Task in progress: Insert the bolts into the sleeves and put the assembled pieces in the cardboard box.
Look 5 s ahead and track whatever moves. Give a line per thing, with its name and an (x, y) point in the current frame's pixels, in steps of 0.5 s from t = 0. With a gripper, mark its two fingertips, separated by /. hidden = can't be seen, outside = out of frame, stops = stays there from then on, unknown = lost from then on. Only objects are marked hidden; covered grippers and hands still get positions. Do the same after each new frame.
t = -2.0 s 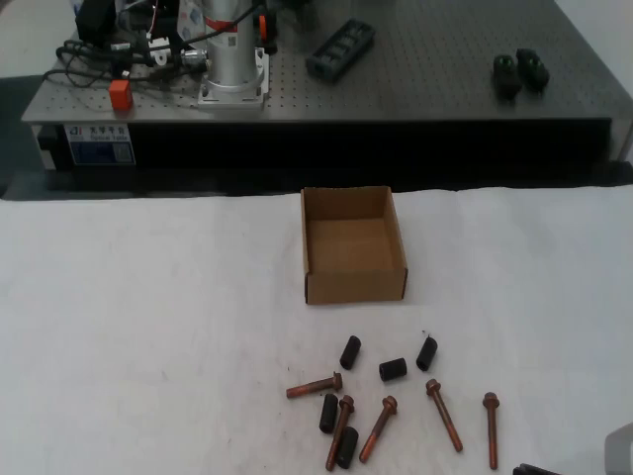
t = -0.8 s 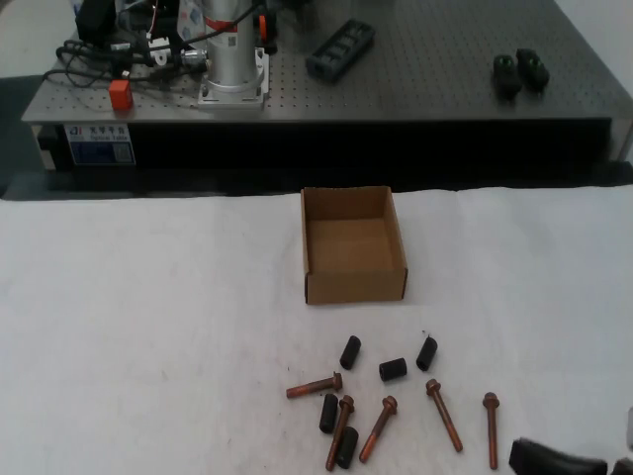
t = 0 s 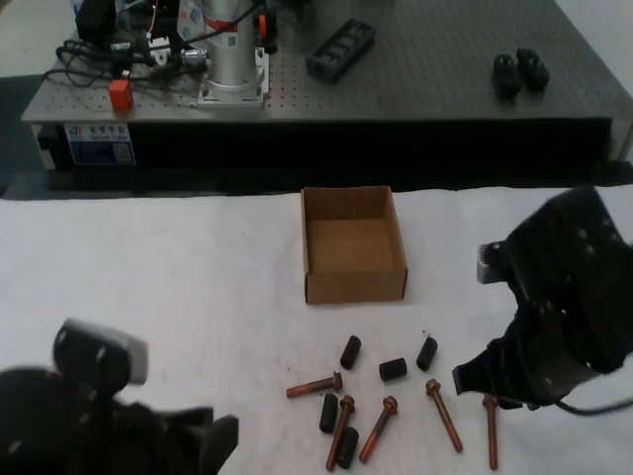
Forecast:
rusty bolt: (492, 428) (492, 429) (493, 424) (499, 419) (511, 431) (516, 436) (508, 408) (475, 310) (407, 153) (391, 177) (384, 198)
black sleeve: (350, 352) (350, 352) (350, 352) (350, 352) (350, 352) (350, 353) (351, 337) (360, 291) (381, 249) (383, 246) (379, 238)
left gripper: (206, 413)/(233, 423) (234, 385)/(260, 396) (264, 392)/(286, 402) (309, 387)/(327, 395) (329, 361)/(350, 370) (338, 354)/(357, 363) (342, 343)/(357, 350) (354, 296)/(367, 302) (386, 247)/(391, 260) (386, 244)/(393, 256) (379, 238)/(387, 246)
right gripper: (488, 397)/(514, 403) (487, 417)/(509, 417) (484, 419)/(500, 415) (489, 411)/(506, 409) (499, 421)/(517, 419) (504, 427)/(522, 425) (496, 397)/(512, 393) (464, 295)/(475, 285) (400, 139)/(409, 126) (393, 172)/(404, 157) (440, 235)/(458, 212)

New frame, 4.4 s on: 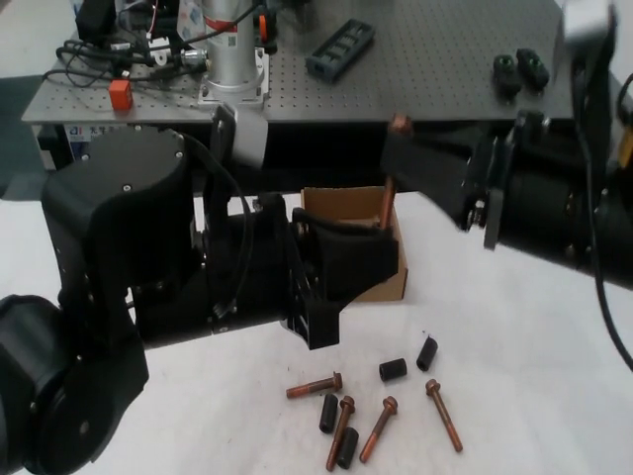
rusty bolt: (393, 173) (386, 194) (379, 215) (372, 236) (378, 244) (384, 250) stops
black sleeve: (384, 247) (380, 239) (376, 232) (372, 224) (378, 236) (384, 246) stops
rusty bolt: (444, 415) (444, 415) (444, 415) (444, 415) (444, 415) (446, 414) (454, 413) (501, 424) (523, 435) (479, 343) (436, 250)
black sleeve: (328, 413) (328, 413) (328, 413) (328, 413) (328, 413) (328, 413) (328, 413) (328, 413) (328, 413) (349, 363) (369, 314)
left gripper: (388, 245)/(394, 258) (380, 239)/(388, 248) (373, 234)/(383, 238) (365, 228)/(378, 229) (341, 184)/(362, 185) (318, 173)/(345, 174) (293, 292)/(318, 296) (318, 385)/(342, 392) (315, 415)/(340, 425) (342, 367)/(360, 378) (369, 319)/(379, 331)
right gripper: (384, 159)/(393, 146) (430, 222)/(447, 201) (477, 285)/(502, 256) (523, 348)/(557, 311) (470, 380)/(497, 360) (430, 407)/(452, 400) (445, 415)/(460, 408) (493, 424)/(507, 418) (514, 426)/(529, 418) (470, 333)/(483, 323) (426, 240)/(437, 229)

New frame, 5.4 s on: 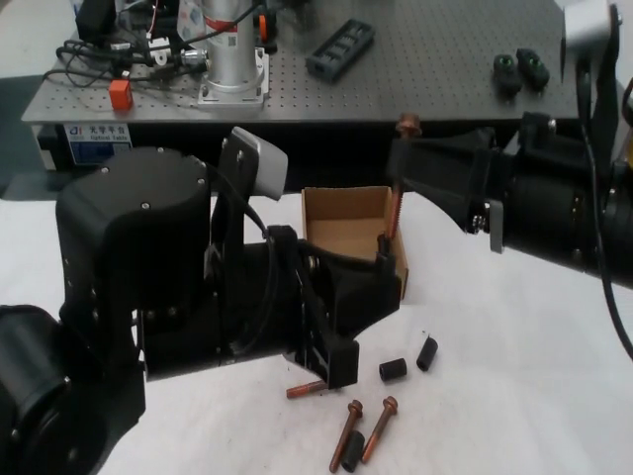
rusty bolt: (401, 176) (382, 184) (364, 192) (351, 202) (358, 220) (365, 238) (370, 249) stops
black sleeve: (386, 274) (373, 244) (360, 214) (352, 194) (359, 213) (366, 232) (370, 244) stops
rusty bolt: (315, 386) (315, 386) (315, 386) (315, 386) (315, 386) (315, 386) (315, 386) (315, 386) (315, 386) (315, 386) (325, 372)
black sleeve: (426, 353) (426, 353) (426, 353) (426, 353) (426, 353) (426, 353) (434, 358) (454, 370) (474, 382) hidden hidden
left gripper: (391, 280)/(395, 294) (375, 248)/(383, 260) (359, 216)/(371, 227) (347, 194)/(363, 203) (353, 213)/(368, 219) (359, 232)/(374, 235) (356, 261)/(370, 265) (341, 306)/(352, 316) (326, 350)/(334, 367) (318, 376)/(325, 394) (325, 365)/(334, 380)
right gripper: (391, 166)/(401, 153) (410, 190)/(422, 175) (430, 214)/(444, 197) (443, 240)/(460, 223) (431, 276)/(454, 268) (419, 312)/(448, 313) (421, 343)/(450, 348) (444, 365)/(466, 369) (466, 388)/(482, 389) (484, 413)/(498, 413) (482, 429)/(496, 427)

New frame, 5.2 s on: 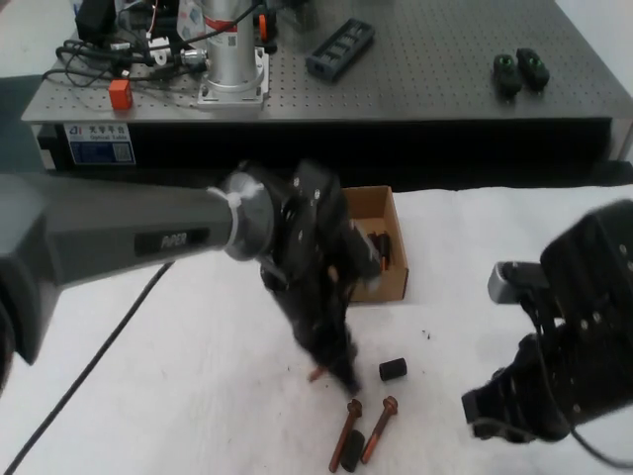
rusty bolt: (331, 362) (373, 219) (379, 194) (382, 185) (392, 184) (407, 181) (375, 229) (357, 249) hidden (347, 251) (347, 251)
black sleeve: hidden (383, 358) (381, 285) (380, 243) (389, 211) (407, 173) (374, 223) (356, 245) hidden (348, 247) (348, 247)
rusty bolt: (345, 434) (345, 434) (345, 434) (345, 434) (345, 434) (345, 434) (345, 434) (345, 434) (338, 432) (332, 429) (305, 423)
left gripper: (330, 354)/(340, 368) (375, 197)/(381, 208) (382, 174)/(387, 185) (386, 165)/(391, 176) (367, 183)/(382, 203) (334, 210)/(367, 245) (334, 336)/(359, 342) (340, 405)/(361, 408) (331, 418)/(349, 426) (325, 424)/(341, 432) (299, 418)/(313, 425)
right gripper: (478, 432)/(491, 428) (377, 374)/(386, 361) (375, 303)/(384, 291) (372, 263)/(382, 250) (381, 228)/(392, 217) (398, 184)/(411, 175) (367, 227)/(382, 226) (375, 187)/(398, 193) (411, 138)/(441, 143) (456, 186)/(485, 194) (432, 317)/(461, 308)

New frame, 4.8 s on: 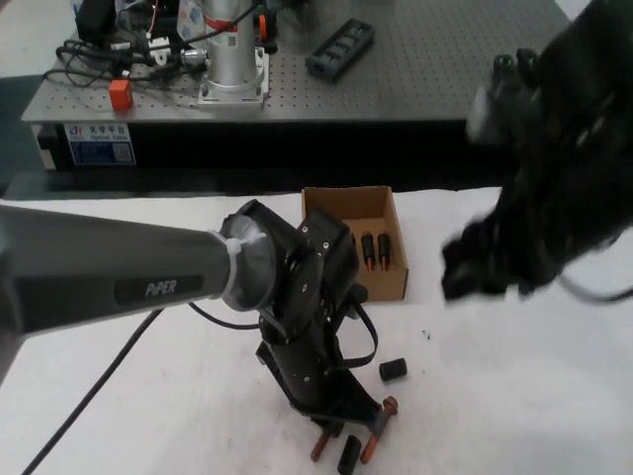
rusty bolt: (329, 427) (268, 417) (236, 410) (231, 408) (265, 371) (336, 236) (362, 212) (373, 229) (378, 264) (371, 256) (363, 249)
black sleeve: (393, 369) hidden hidden hidden hidden (391, 337) (384, 316) (377, 285) (377, 247) (370, 242) (364, 238)
left gripper: (323, 425)/(338, 431) (262, 408)/(276, 415) (231, 398)/(245, 406) (226, 396)/(240, 404) (261, 360)/(274, 369) (333, 218)/(345, 230) (360, 191)/(371, 203) (367, 194)/(385, 207) (346, 204)/(395, 221) (343, 284)/(383, 298) (340, 364)/(371, 375)
right gripper: (448, 294)/(486, 290) (408, 350)/(424, 335) (391, 375)/(398, 355) (391, 378)/(397, 360) (385, 371)/(391, 355) (381, 365)/(390, 349) (373, 341)/(382, 325) (365, 308)/(375, 292) (365, 262)/(376, 248) (362, 237)/(377, 228) (359, 212)/(379, 207)

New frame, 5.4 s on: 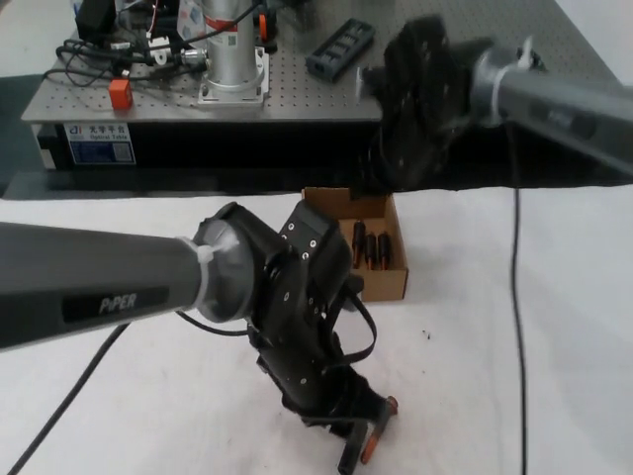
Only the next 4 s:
black sleeve: (349, 455) (348, 456) (355, 453) (380, 432) (332, 402) (258, 391) (183, 380) (166, 386) (164, 397)
left gripper: (337, 428)/(361, 436) (337, 449)/(357, 454) (346, 462)/(361, 464) (371, 442)/(387, 441) (325, 410)/(340, 410) (256, 394)/(270, 397) (186, 378)/(200, 385) (170, 383)/(184, 390) (168, 393)/(182, 400)
right gripper: (356, 192)/(380, 191) (374, 135)/(402, 133) (394, 79)/(425, 77) (429, 47)/(463, 45) (472, 103)/(510, 106) (421, 255)/(458, 260) (371, 408)/(407, 414) (363, 439)/(396, 446) (365, 439)/(395, 447)

